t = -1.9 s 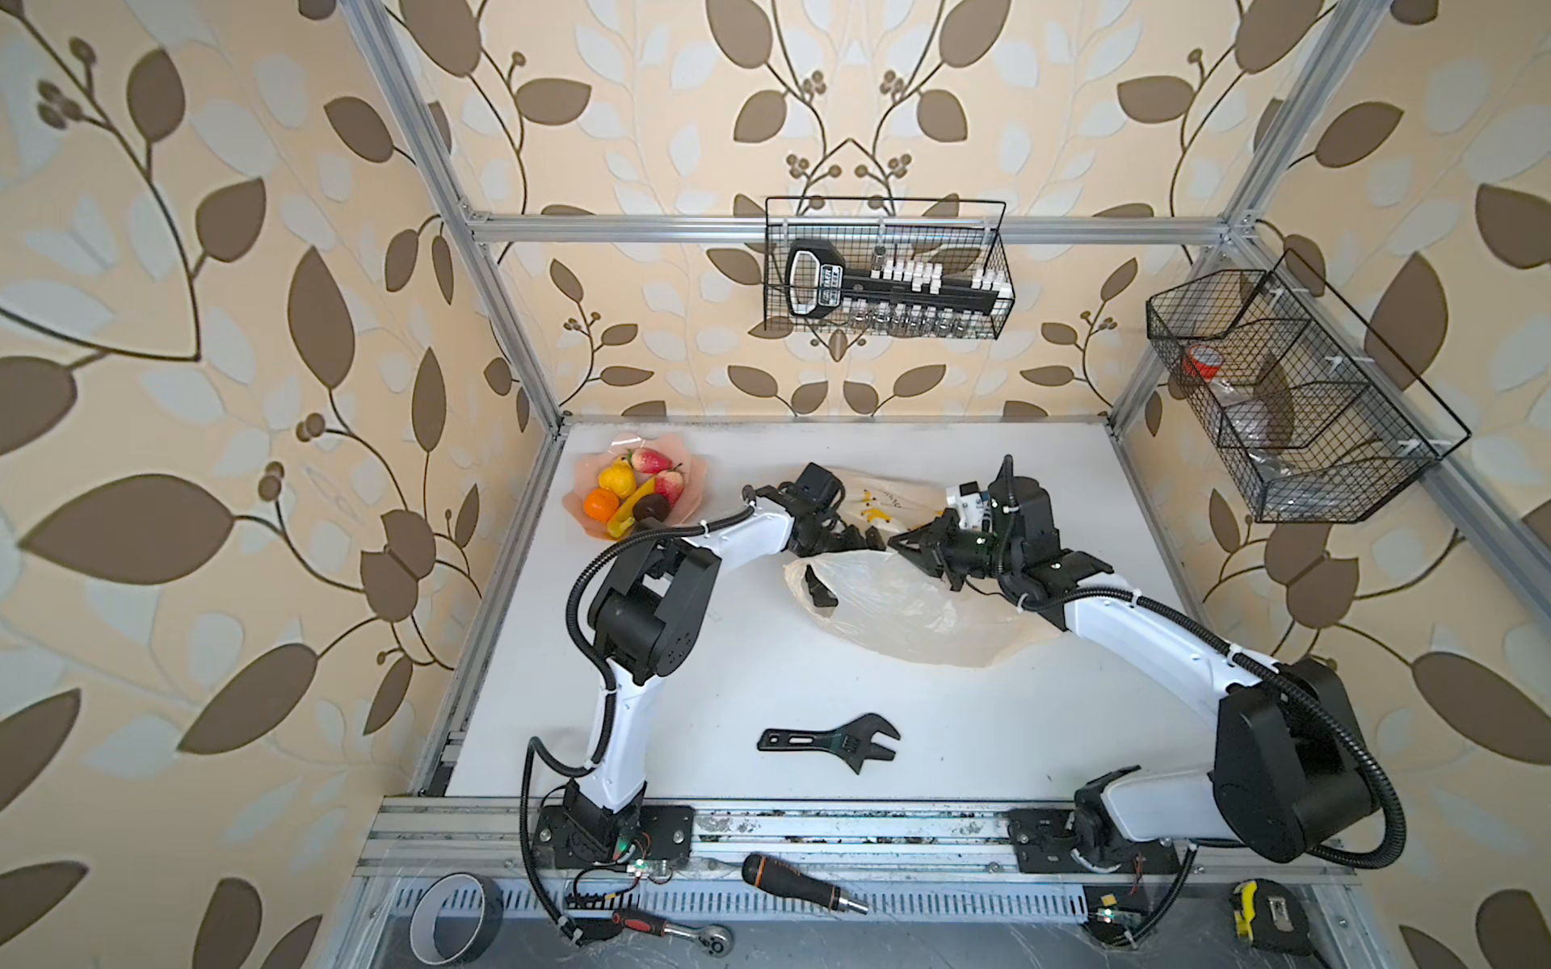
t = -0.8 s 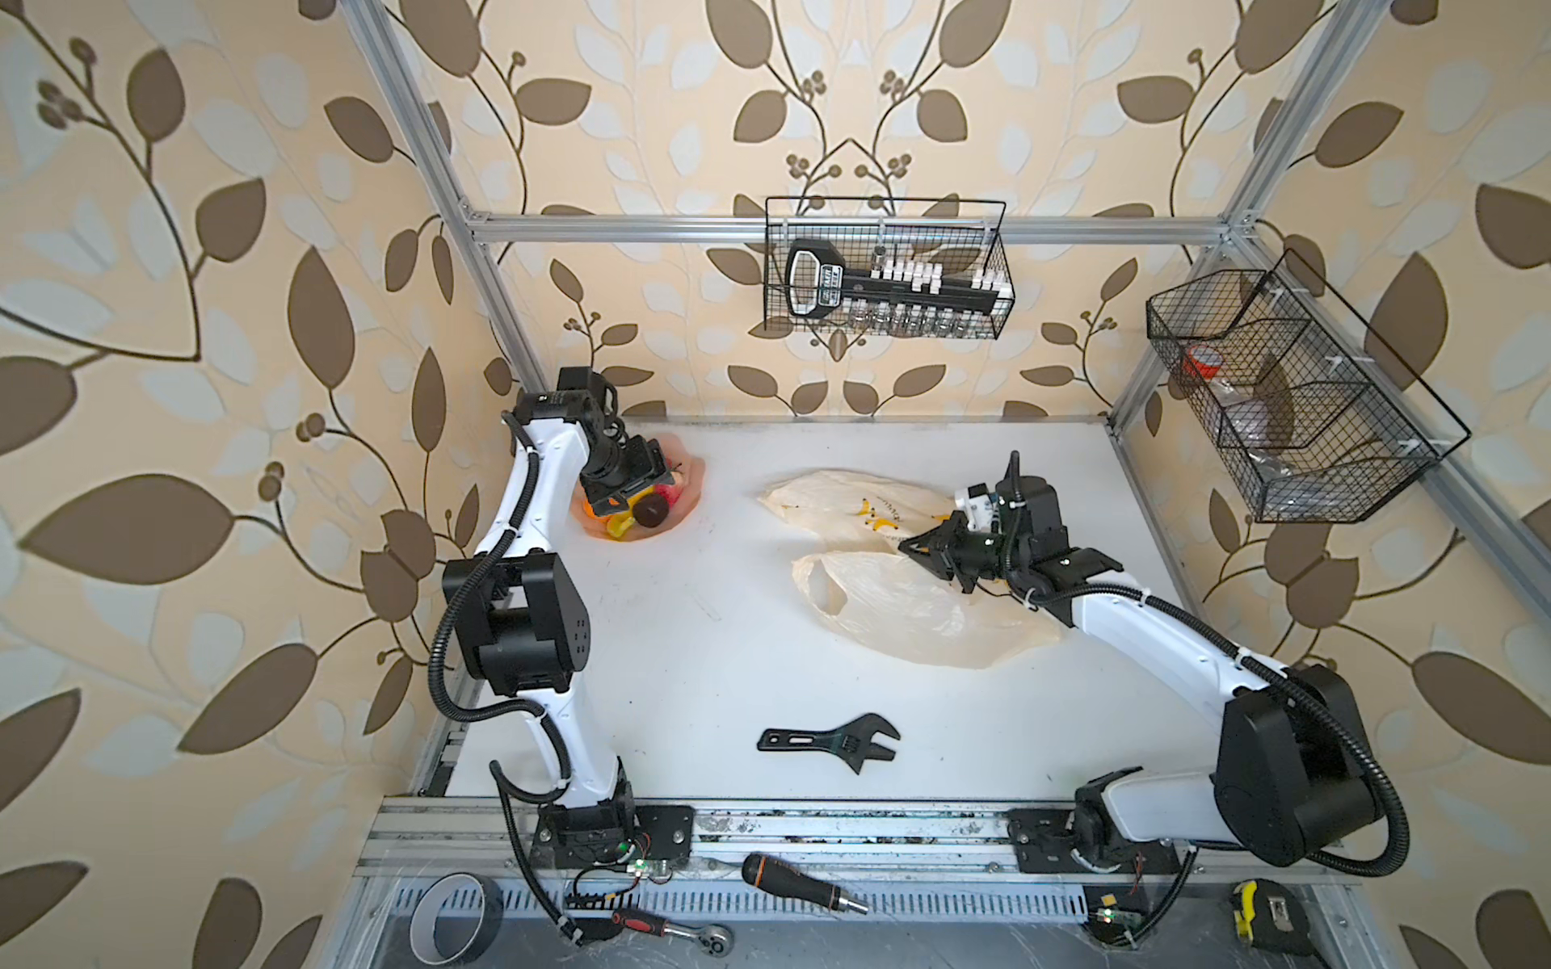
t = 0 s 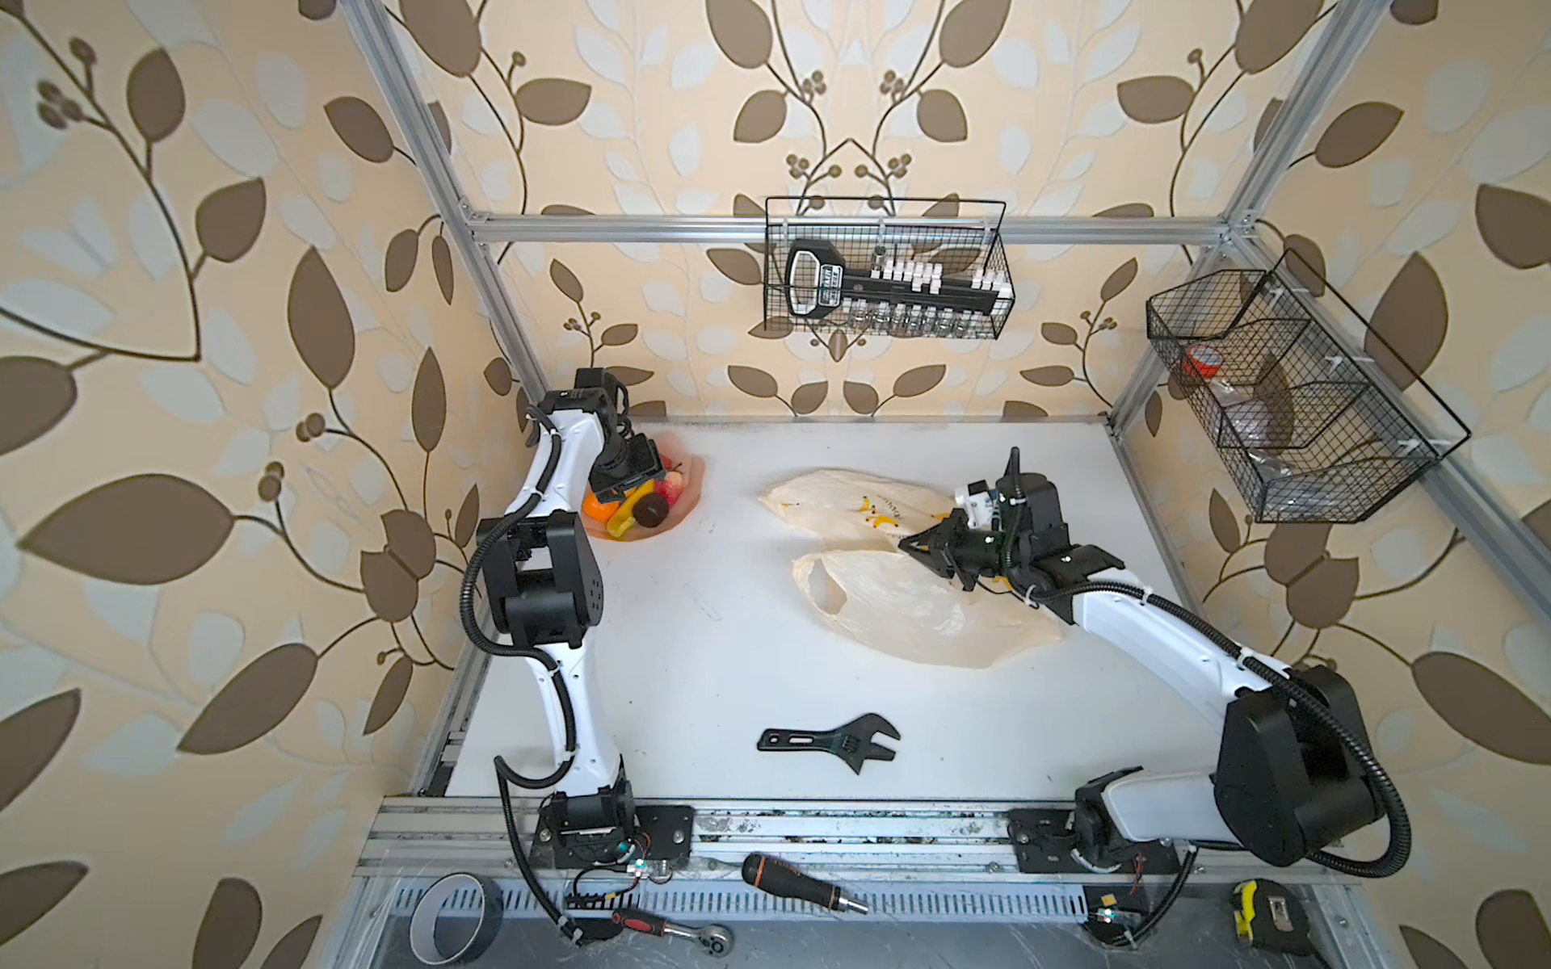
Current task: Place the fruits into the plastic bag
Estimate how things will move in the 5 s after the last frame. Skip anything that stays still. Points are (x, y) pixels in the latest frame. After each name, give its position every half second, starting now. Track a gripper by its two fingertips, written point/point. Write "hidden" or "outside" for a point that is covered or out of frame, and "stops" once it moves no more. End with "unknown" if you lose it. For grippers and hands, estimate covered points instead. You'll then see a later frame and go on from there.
dark brown round fruit: (652, 509) (652, 509) (651, 508) (650, 504) (667, 476) (773, 523) (809, 547) hidden hidden hidden hidden
robot's left gripper: (626, 495)/(662, 479) (633, 509)/(667, 493) (636, 521)/(668, 507) (641, 513)/(667, 501) (651, 482)/(675, 465) (768, 536)/(789, 518) (809, 568)/(828, 549) (835, 589)/(853, 571) (869, 592)/(886, 575) (909, 596)/(926, 578) (891, 608)/(933, 573)

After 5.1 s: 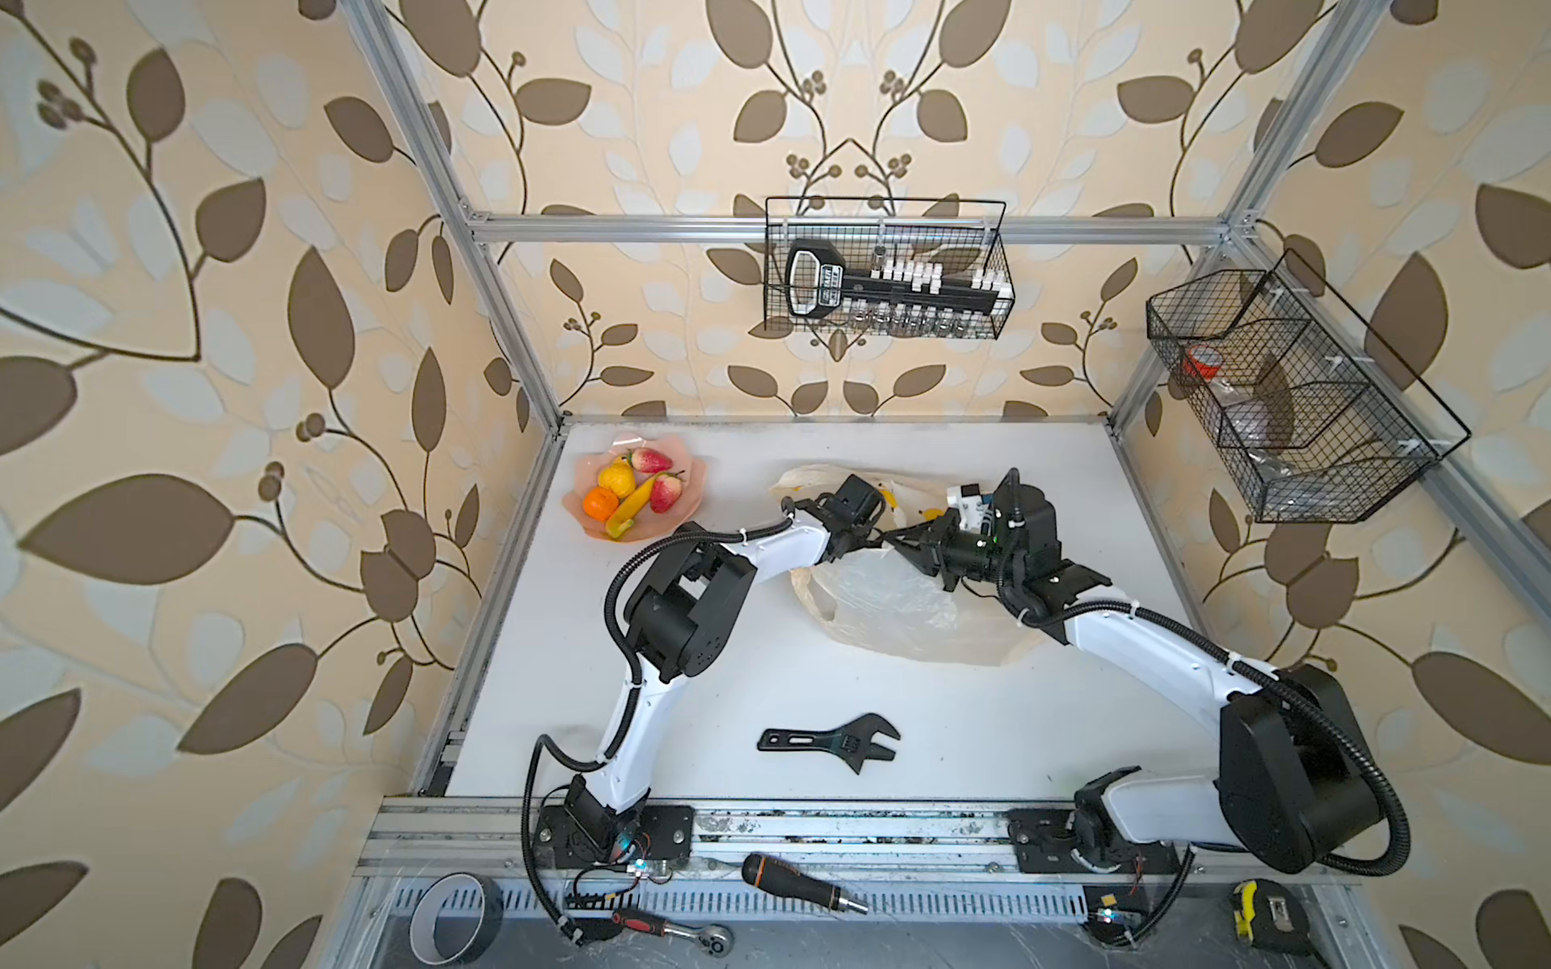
robot's left gripper: (887, 607)/(929, 572) (832, 572)/(879, 541) (773, 545)/(824, 522) (685, 504)/(741, 487) (643, 496)/(692, 484) (642, 492)/(679, 485) (643, 492)/(678, 485) (651, 499)/(679, 493) (652, 506)/(674, 502) (662, 480)/(683, 471) (697, 491)/(713, 477)

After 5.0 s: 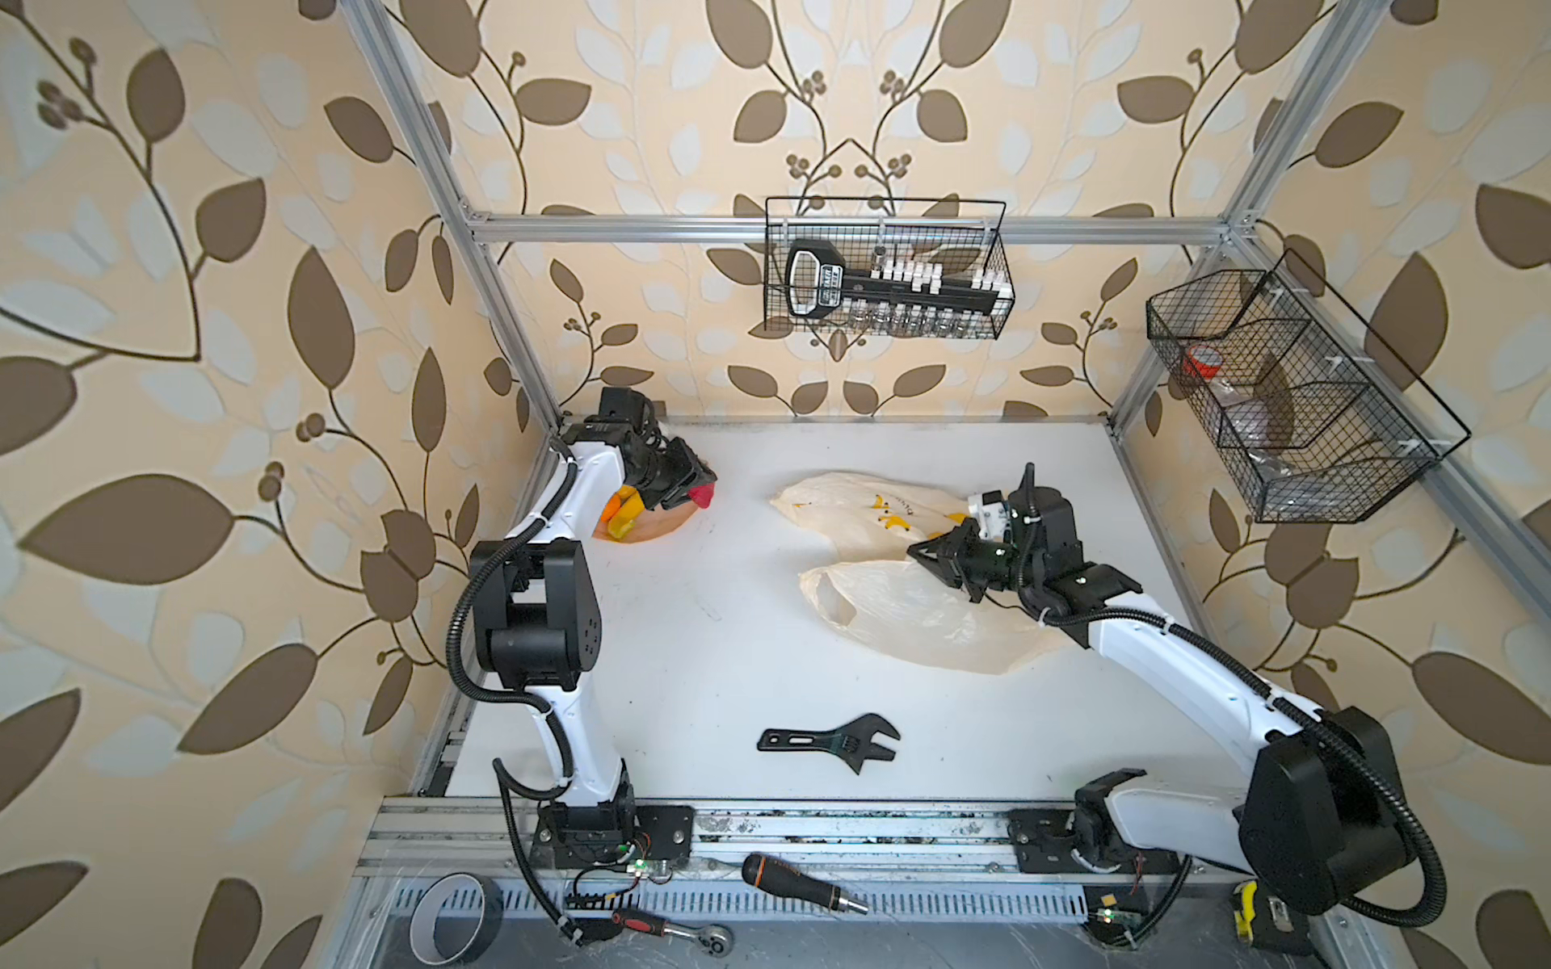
robot's left gripper: (699, 492)/(715, 478) (749, 533)/(766, 519) (799, 554)/(815, 541) (888, 580)/(904, 566) (900, 590)/(926, 570) (870, 594)/(917, 568) (784, 549)/(835, 527) (642, 502)/(690, 482) (619, 493)/(657, 484) (618, 493)/(651, 489) (623, 503)/(653, 500)

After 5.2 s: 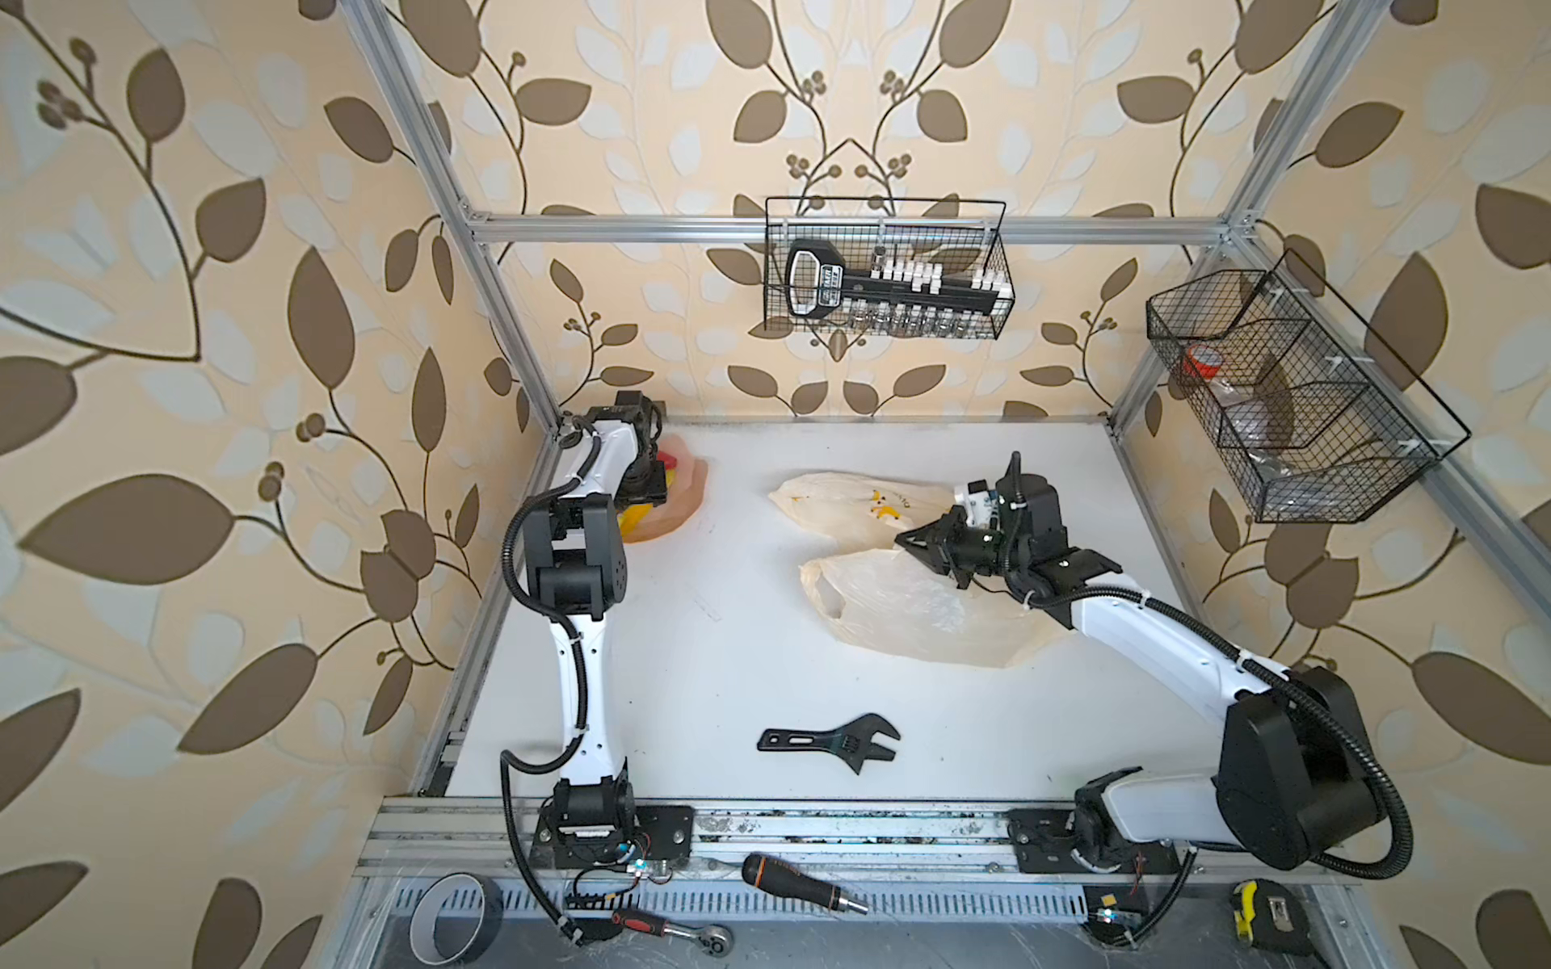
translucent plastic bag: (921, 572) (921, 572) (921, 572) (921, 572) (921, 572) (926, 572) (938, 574) (920, 569) (911, 562) (900, 567) (889, 572)
yellow banana: (637, 506) (650, 509) (651, 489) (681, 481) (737, 520) (799, 531) (863, 531) (823, 516) (814, 506) hidden hidden
red strawberry-like fruit: (659, 463) (654, 470) (660, 498) (660, 504) hidden (662, 504) stops
robot's left gripper: (624, 507)/(654, 504) (637, 523)/(654, 520) (642, 504)/(657, 501) (687, 491)/(699, 482) (739, 534)/(749, 524) (803, 547)/(813, 538) (873, 551)/(884, 544) (844, 538)/(854, 530) (820, 521)/(831, 514) (864, 557)/(873, 551) (893, 575)/(908, 565)
robot's right gripper: (897, 539)/(898, 540) (895, 536)/(896, 537) (895, 536)/(896, 538) (895, 536)/(896, 538) (895, 536)/(895, 538) (892, 537)/(893, 539) (882, 536)/(883, 538) (880, 531)/(881, 533) (878, 536)/(879, 537) (870, 539)/(871, 540) (852, 541)/(853, 542)

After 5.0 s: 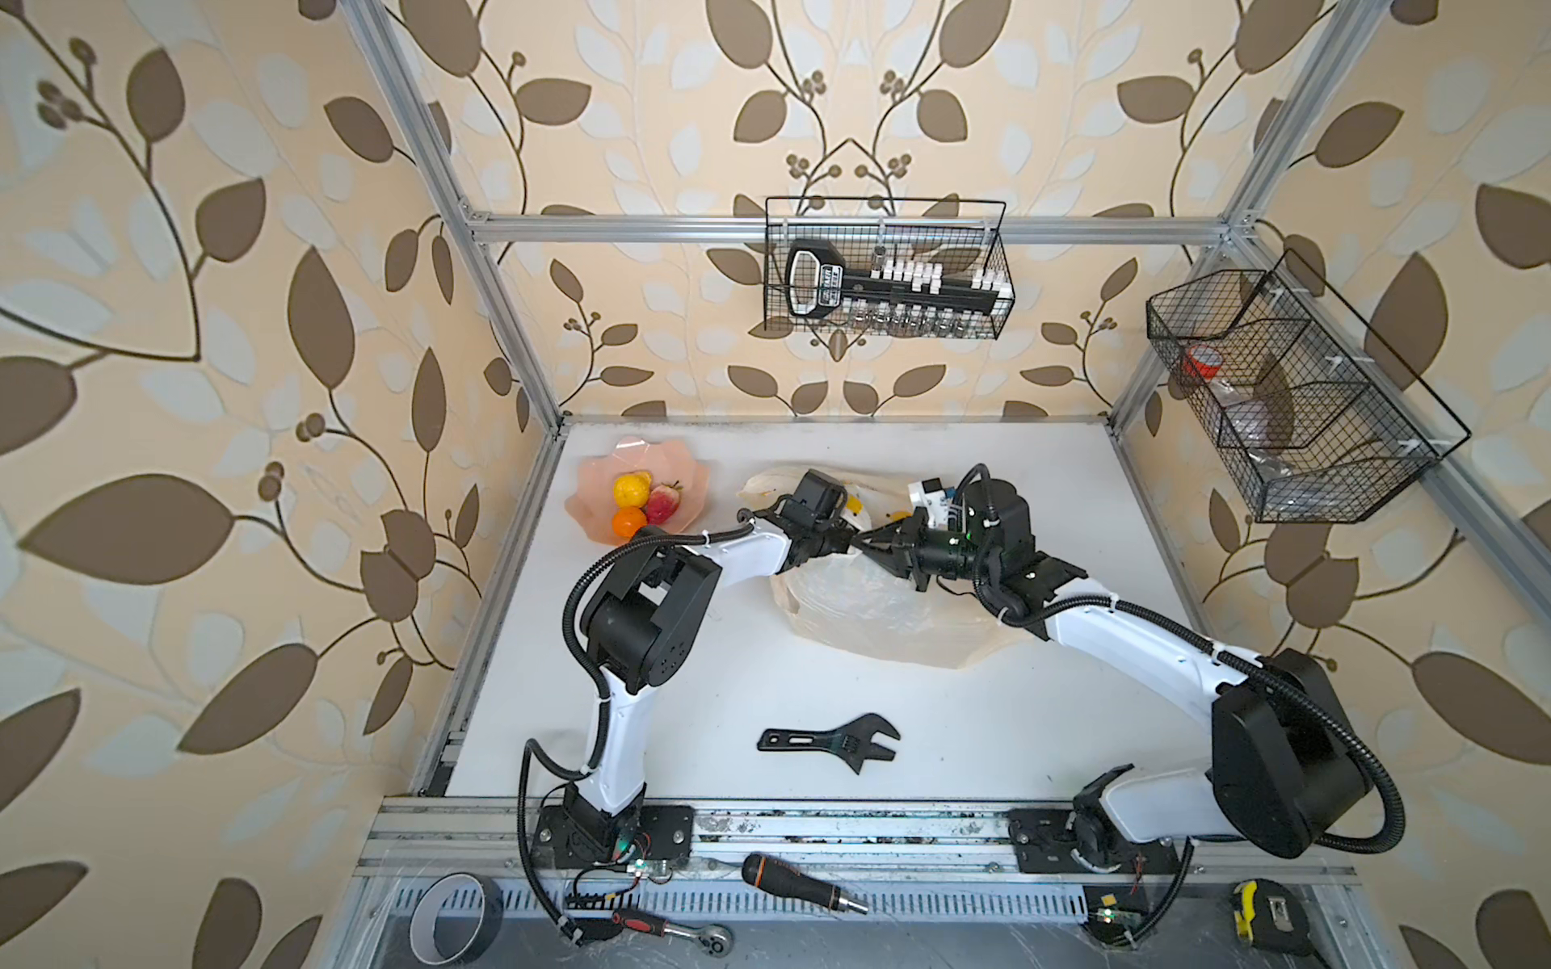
robot's left gripper: (893, 575)/(908, 565) (869, 583)/(908, 559) (839, 580)/(889, 562) (782, 565)/(837, 554) (716, 535)/(765, 523) (659, 488)/(698, 482) (644, 494)/(679, 491) (647, 504)/(682, 502) (648, 512)/(684, 510) (655, 509)/(682, 507) (660, 508)/(682, 505)
robot's right gripper: (852, 541)/(853, 542) (852, 539)/(853, 540) (870, 538)/(871, 539) (880, 542)/(881, 543) stops

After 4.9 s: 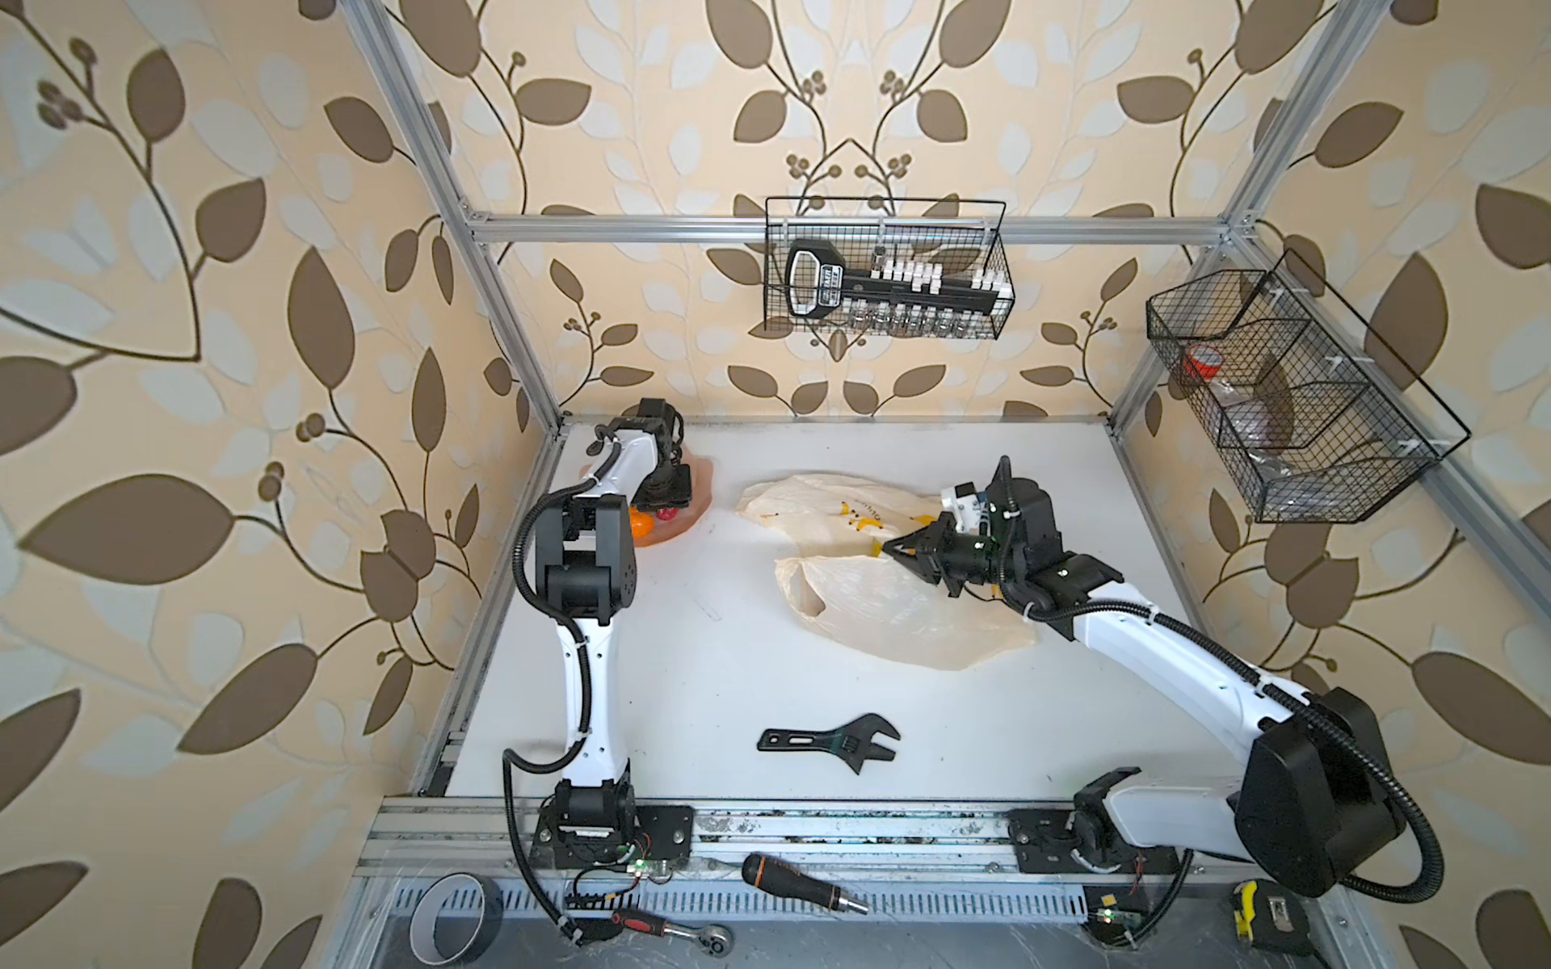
red strawberry-like fruit: (666, 504) (681, 497) (708, 521) (749, 537) (801, 542) (858, 545) hidden hidden hidden hidden hidden
robot's left gripper: (659, 508)/(681, 505) (668, 486)/(689, 480) (704, 526)/(720, 513) (734, 561)/(744, 545) (805, 552)/(817, 538) (878, 579)/(891, 567) (887, 588)/(908, 574) (880, 596)/(922, 568) (845, 579)/(889, 551) (760, 561)/(812, 541) (675, 521)/(726, 506)

